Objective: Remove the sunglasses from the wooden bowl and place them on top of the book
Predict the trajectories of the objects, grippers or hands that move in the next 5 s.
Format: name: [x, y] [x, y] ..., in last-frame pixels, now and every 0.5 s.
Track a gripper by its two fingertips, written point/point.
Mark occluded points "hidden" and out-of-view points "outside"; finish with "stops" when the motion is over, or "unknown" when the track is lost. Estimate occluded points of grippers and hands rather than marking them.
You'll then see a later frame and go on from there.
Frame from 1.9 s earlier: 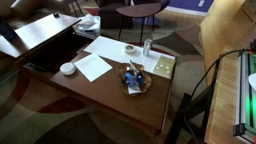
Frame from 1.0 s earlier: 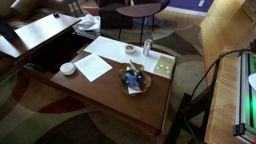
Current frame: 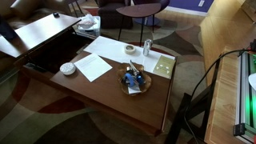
gripper: outside outside outside [168, 21]/[153, 21] [163, 36]/[147, 34] [156, 37]/[141, 33] [148, 55]/[135, 52] [149, 64]/[137, 61] [148, 65]/[136, 62] [149, 74]/[139, 72] [141, 77]/[135, 75]

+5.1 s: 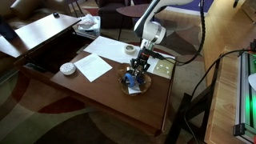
gripper: [140, 76]/[134, 75] [139, 76]/[134, 75] [136, 75]/[136, 75] [138, 69]/[138, 69] [144, 68]/[141, 67] [145, 71]/[137, 67] [151, 72]/[140, 68] [149, 74]/[139, 71] [143, 74]/[139, 73] [142, 76]/[140, 75] [140, 75]/[140, 75]

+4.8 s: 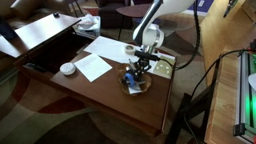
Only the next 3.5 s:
black sunglasses: [138, 74] [138, 68] [140, 62] [145, 56] [152, 55] [159, 57] [161, 61] [162, 62]
gripper: [141, 76]/[140, 76] [139, 69]/[139, 68] [141, 65]/[140, 64] [150, 58]/[149, 58] [153, 57]/[153, 57] [163, 58]/[163, 58] [166, 63]/[165, 63] [168, 63]/[164, 58]

